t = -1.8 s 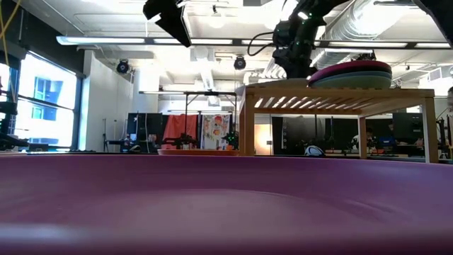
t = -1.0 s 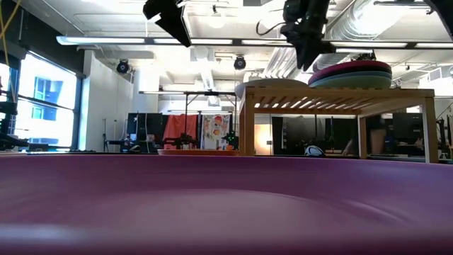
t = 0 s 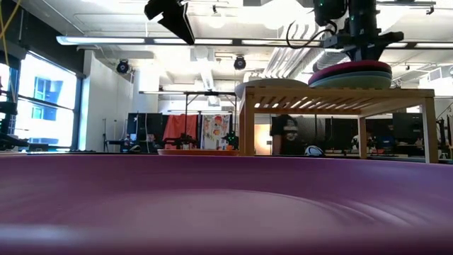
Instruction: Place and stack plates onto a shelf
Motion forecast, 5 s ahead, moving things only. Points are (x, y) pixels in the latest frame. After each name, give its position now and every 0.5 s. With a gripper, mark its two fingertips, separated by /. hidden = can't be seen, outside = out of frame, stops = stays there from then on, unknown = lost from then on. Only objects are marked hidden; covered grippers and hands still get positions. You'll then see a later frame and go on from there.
robot's left gripper: (193, 42)/(192, 44) (194, 41)/(194, 43) (195, 40)/(194, 42) (195, 40)/(194, 42) (197, 39)/(197, 41) (197, 41)/(198, 43) (196, 43)/(197, 44) (196, 43)/(197, 44) (193, 50)/(194, 50) (179, 88)/(180, 88) (170, 125)/(167, 124)
robot's right gripper: (361, 78)/(367, 77) (370, 82)/(375, 81) (377, 83)/(383, 82) (381, 84)/(387, 82) (356, 73)/(362, 73) (294, 57)/(299, 60) (288, 82)/(293, 84) (297, 86)/(302, 87) (283, 61)/(288, 64) (269, 19)/(273, 23) (281, 25)/(285, 29)

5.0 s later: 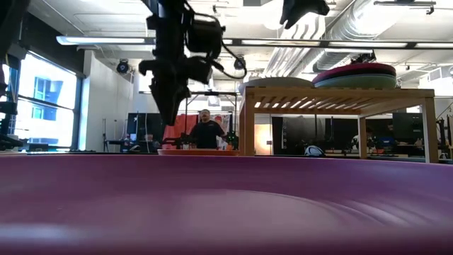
orange plate: (200, 154) (200, 154) (200, 154) (200, 154) (200, 154) (186, 152) (175, 138) (175, 106) (188, 64) (187, 57) (174, 62)
robot's left gripper: (170, 125)/(167, 124) (155, 141)/(152, 140) (165, 141)/(160, 142) (165, 153)/(161, 155) (169, 156)/(165, 158) (161, 157)/(160, 157) (151, 147)/(151, 147) (157, 103)/(157, 103) (174, 56)/(174, 56) (166, 52)/(166, 52) (151, 55)/(151, 55)
robot's right gripper: (281, 25)/(285, 29) (282, 27)/(286, 30) (282, 27)/(286, 30) (282, 27)/(286, 30) (282, 27)/(286, 30) (282, 27)/(286, 30) (282, 27)/(286, 30) (280, 27)/(284, 30) (268, 19)/(276, 25) (257, 10)/(265, 17) (238, 21)/(246, 29)

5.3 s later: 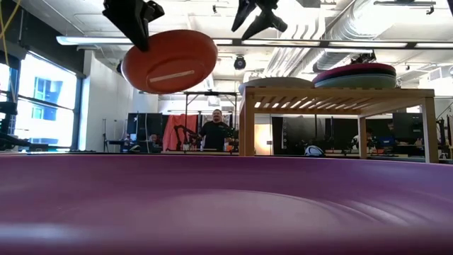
orange plate: (170, 62) (173, 55) (178, 44) (181, 38) (184, 36) (189, 42) (201, 52) (221, 56) (245, 57) (266, 68) (272, 74)
robot's left gripper: (147, 52)/(147, 52) (143, 48)/(143, 48) (133, 45)/(133, 45) (135, 40)/(135, 40) (136, 39)/(136, 39) (139, 42)/(133, 43) (138, 42)/(130, 42) (138, 49)/(132, 49) (145, 62)/(142, 64) (145, 71)/(144, 73) (146, 76)/(146, 77)
robot's right gripper: (233, 31)/(241, 38) (233, 29)/(242, 38) (228, 31)/(238, 39) (230, 41)/(241, 48) (232, 46)/(233, 47) (233, 47)/(234, 47) (248, 56)/(248, 56) (256, 51)/(256, 51) (271, 58)/(271, 58) (288, 69)/(288, 69) (291, 77)/(291, 77)

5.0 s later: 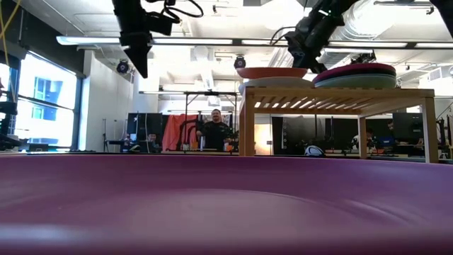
robot's left gripper: (146, 76)/(146, 77) (141, 79)/(141, 80) (136, 80)/(136, 81) (136, 80)/(137, 81) (137, 80)/(137, 81) (137, 80)/(137, 81) (138, 81)/(138, 82) (124, 82)/(125, 82) (115, 81)/(116, 80) (78, 95)/(76, 94) (55, 96)/(51, 95)
robot's right gripper: (291, 77)/(291, 77) (291, 81)/(291, 81) (293, 84)/(293, 84) (293, 86)/(295, 87) (292, 86)/(296, 89) (291, 84)/(294, 87) (283, 63)/(286, 66) (277, 45)/(280, 50) (281, 25)/(287, 30) outside/(301, 8) (303, 13)/(324, 22)

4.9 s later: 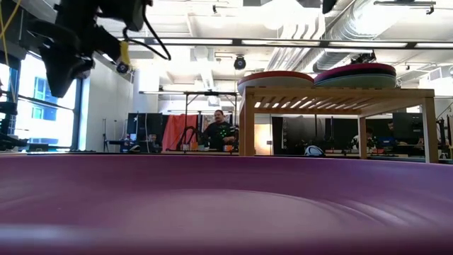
purple plate: (209, 207) (209, 207) (209, 207) (209, 207) (209, 208) (207, 184) (201, 119) (195, 54) (226, 23) (265, 35) (274, 52)
robot's left gripper: (60, 97)/(56, 96) (47, 89)/(42, 88) (43, 86)/(37, 85) (45, 86)/(39, 84) (50, 86)/(44, 84) (50, 86)/(43, 84) (50, 86)/(43, 84) (57, 87)/(50, 86) (74, 91)/(70, 90) (99, 95)/(97, 94) (115, 98)/(115, 97)
robot's right gripper: (302, 5)/(322, 14) (311, 61)/(338, 68) (338, 132)/(368, 133) (340, 183)/(372, 180) (353, 199)/(362, 197) (342, 150)/(342, 150) (295, 79)/(295, 79) (266, 41)/(266, 41) (263, 12)/(263, 12) (295, 26)/(295, 26) (305, 56)/(305, 56)

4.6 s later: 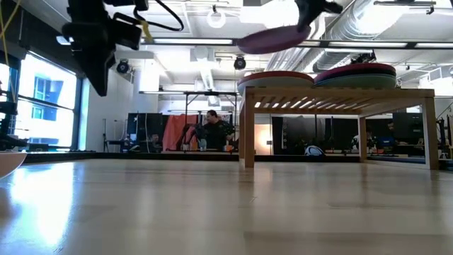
purple plate: (273, 40) (274, 56) (275, 72) (275, 74) (275, 78) stops
robot's left gripper: (104, 95)/(102, 95) (117, 98)/(118, 98) (117, 100)/(119, 100) (117, 100)/(119, 100) (117, 100)/(119, 100) (117, 101)/(118, 100) (101, 98)/(101, 95) (76, 87)/(70, 83) (39, 67)/(26, 61) outside outside
robot's right gripper: (298, 32)/(298, 32) (304, 62)/(304, 62) (297, 75)/(297, 75) (296, 76)/(296, 76) (297, 77)/(298, 78) (291, 73)/(294, 76) (278, 49)/(281, 53) (269, 19)/(271, 25) outside outside outside

